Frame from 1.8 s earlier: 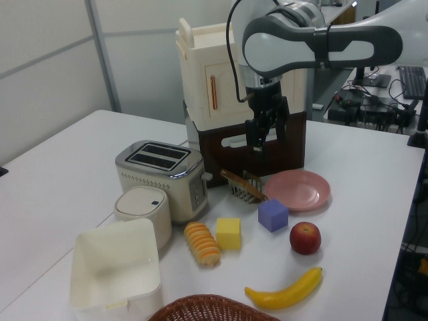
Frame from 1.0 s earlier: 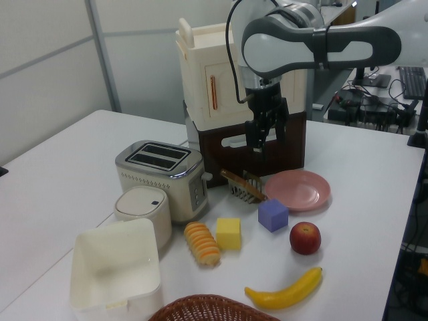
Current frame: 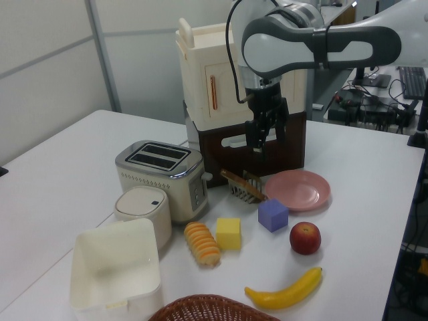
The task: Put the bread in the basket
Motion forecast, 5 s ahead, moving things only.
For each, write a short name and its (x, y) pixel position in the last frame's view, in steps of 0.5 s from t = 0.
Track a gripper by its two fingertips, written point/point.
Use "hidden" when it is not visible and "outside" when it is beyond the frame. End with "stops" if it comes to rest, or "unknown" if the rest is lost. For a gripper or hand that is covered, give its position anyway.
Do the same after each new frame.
gripper: (281, 141)/(263, 159) (284, 143)/(266, 160) (284, 144)/(266, 161) (285, 148)/(267, 166) (283, 152)/(266, 170) (270, 156)/(247, 172) (255, 162)/(227, 174) (230, 182)/(201, 192) (227, 186)/(198, 196) (222, 199)/(195, 210) (217, 198)/(189, 209)

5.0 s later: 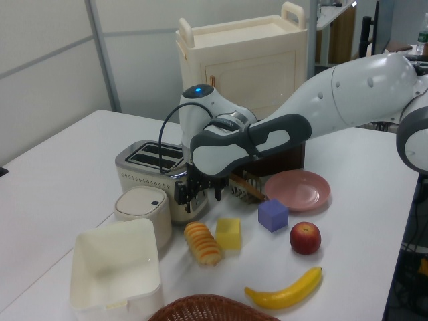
striped bread roll: (202, 244) (202, 244) (202, 244) (202, 244) (202, 244) (203, 244) (205, 243) (205, 243) (201, 221) (207, 207) (212, 213)
gripper: (217, 199)/(189, 210) (215, 205)/(188, 217) (214, 208)/(187, 221) (213, 212)/(187, 226) (213, 218)/(187, 232) (213, 219)/(187, 234) (213, 222)/(190, 236) (203, 230)/(198, 234) (199, 210)/(194, 212) (205, 189)/(200, 192) (208, 197)/(203, 200)

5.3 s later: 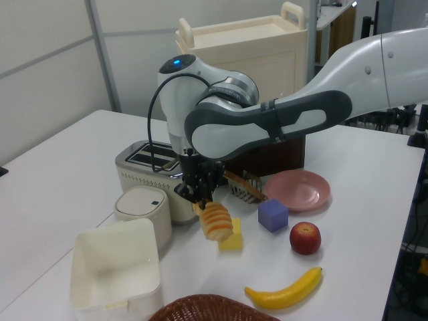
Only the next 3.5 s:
striped bread roll: (215, 219) (232, 246) (249, 280) (259, 304) (261, 316) hidden hidden hidden
gripper: (209, 204)/(204, 208) (222, 219)/(218, 224) (230, 263)/(227, 270) (237, 288)/(234, 296) (237, 289)/(231, 309) (237, 272)/(222, 316) (230, 211)/(208, 245) (265, 137)/(241, 158)

